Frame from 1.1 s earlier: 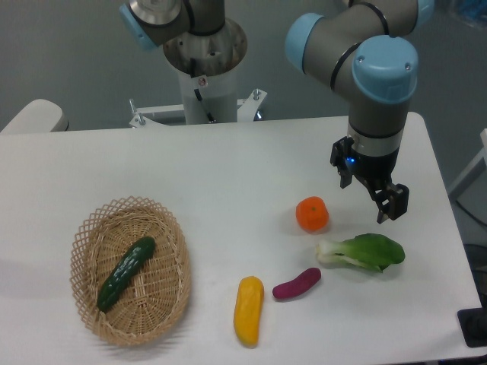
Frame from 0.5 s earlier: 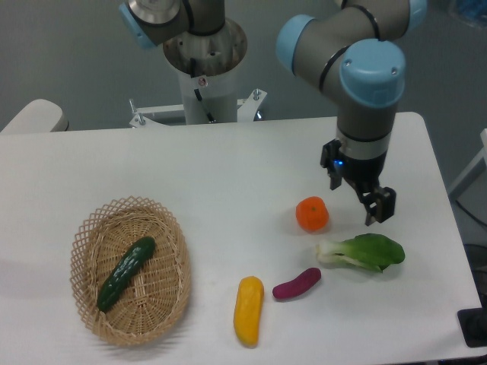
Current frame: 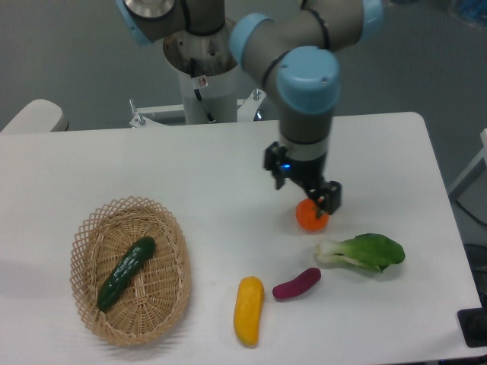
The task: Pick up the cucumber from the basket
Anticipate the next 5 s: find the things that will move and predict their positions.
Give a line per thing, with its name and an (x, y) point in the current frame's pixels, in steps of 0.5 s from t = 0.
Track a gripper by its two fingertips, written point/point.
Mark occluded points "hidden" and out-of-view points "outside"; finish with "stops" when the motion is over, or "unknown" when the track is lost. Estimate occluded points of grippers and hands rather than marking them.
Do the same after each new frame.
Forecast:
dark green cucumber: (126, 273) (126, 273) (126, 273) (126, 273) (126, 273) (126, 273) (127, 276) (141, 280) (206, 271) (293, 244) (324, 233)
gripper: (321, 215)/(284, 188) (244, 233)/(202, 219) (189, 254)/(148, 241) (155, 266)/(118, 250) (147, 270)/(111, 253) (147, 274)/(112, 257) (134, 272)/(126, 268) (134, 276)/(128, 273) (209, 274)/(203, 270) (319, 236)/(313, 232) (356, 225)/(350, 221)

